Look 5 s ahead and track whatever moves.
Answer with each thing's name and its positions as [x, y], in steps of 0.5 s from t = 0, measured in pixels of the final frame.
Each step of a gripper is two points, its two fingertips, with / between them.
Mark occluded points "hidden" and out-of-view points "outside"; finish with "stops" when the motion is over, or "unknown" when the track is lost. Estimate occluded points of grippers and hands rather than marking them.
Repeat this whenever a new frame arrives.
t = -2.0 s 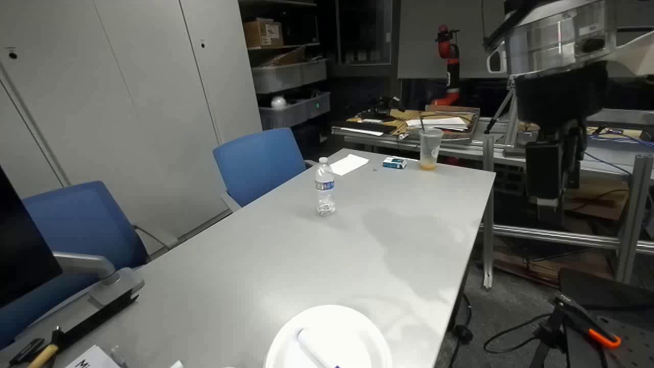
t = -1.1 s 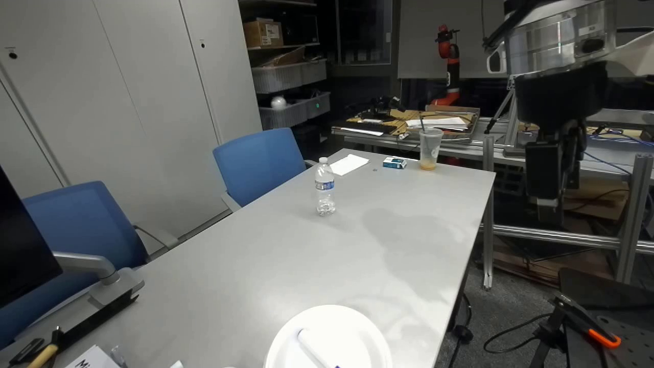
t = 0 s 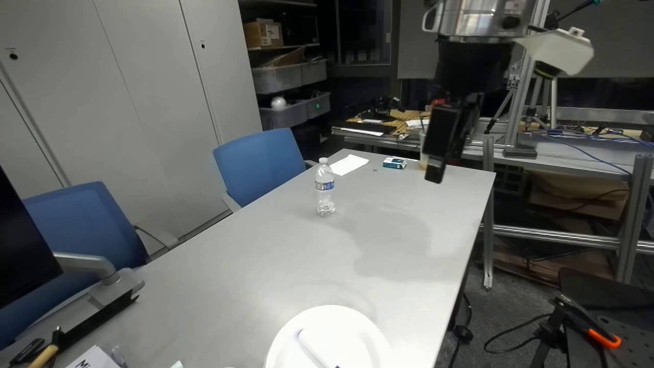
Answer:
gripper: [454, 156]/[435, 178] [401, 145]/[377, 164] [401, 151]/[377, 172] [378, 211]/[352, 242] [353, 277]/[322, 321] [356, 275]/[325, 318] [349, 299]/[320, 339] [339, 318]/[310, 358] [342, 326]/[315, 363] [335, 338]/[320, 359] [332, 341]/[326, 350]

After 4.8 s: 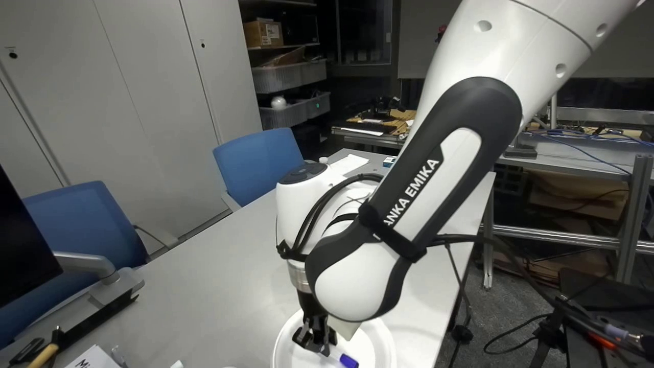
white marker with purple cap: [330, 349] [331, 345] [345, 307] [360, 263] [370, 257] [374, 268] [371, 275] stops
gripper: [332, 343]/[325, 351] [332, 340]/[326, 349] [345, 313]/[339, 321] [362, 252]/[356, 257] [373, 249]/[367, 253] [377, 268]/[371, 272] [373, 267]/[365, 273] [377, 260]/[356, 276] [375, 247]/[351, 266] [395, 222]/[372, 244] [417, 197]/[396, 219]

